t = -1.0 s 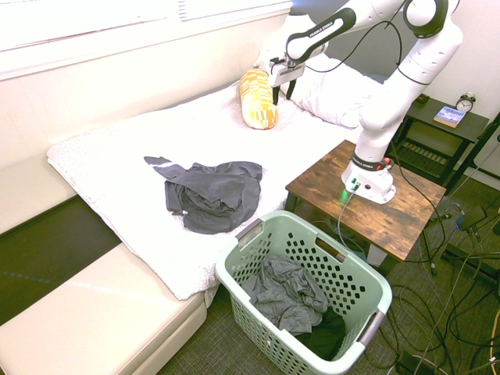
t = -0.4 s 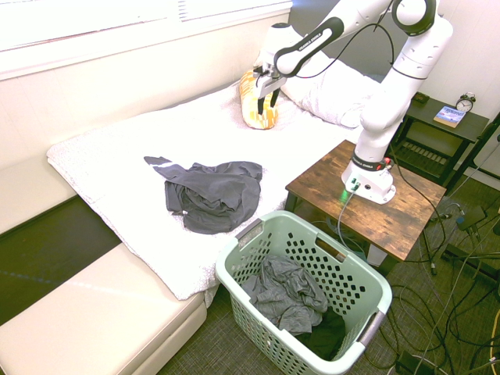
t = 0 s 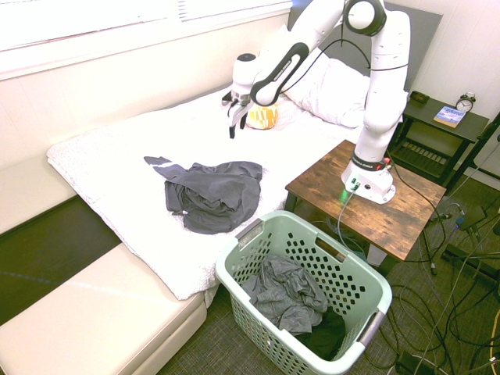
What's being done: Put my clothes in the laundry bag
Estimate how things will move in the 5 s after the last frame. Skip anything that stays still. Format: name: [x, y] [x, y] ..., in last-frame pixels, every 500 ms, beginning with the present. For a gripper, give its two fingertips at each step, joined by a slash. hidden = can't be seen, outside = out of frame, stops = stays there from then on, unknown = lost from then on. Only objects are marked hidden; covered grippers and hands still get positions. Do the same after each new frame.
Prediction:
dark gray long-sleeved shirt: [212, 194] [212, 194] [212, 194] [213, 194] [213, 194] [213, 195] [214, 194] [216, 194] [226, 205] [241, 225] [255, 246]
robot gripper: [232, 138]/[241, 129] [214, 169]/[221, 159] [208, 191]/[214, 178] [210, 196]/[215, 185] [211, 195]/[215, 188] [212, 193]/[214, 190] [211, 181]/[213, 179] [217, 177]/[219, 175] [239, 195]/[241, 193] [274, 231]/[275, 228] [303, 262]/[304, 256]

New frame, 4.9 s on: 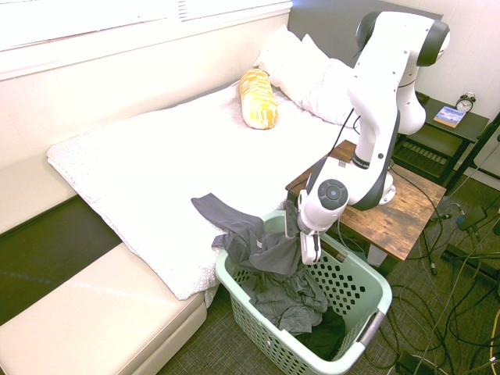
dark gray long-sleeved shirt: [255, 242] [256, 265] [256, 271] [256, 271] [256, 271] [256, 271] [256, 271] [256, 271] [256, 271] [262, 281] [263, 286]
robot gripper: [303, 262]/[304, 258] [294, 261]/[296, 242] [261, 237]/[266, 221] [231, 227]/[238, 210] [224, 235]/[231, 220] [224, 236]/[230, 222] [224, 235]/[228, 226] [224, 232]/[226, 228] [226, 228]/[228, 226] [274, 246]/[275, 244] [279, 259]/[281, 247]

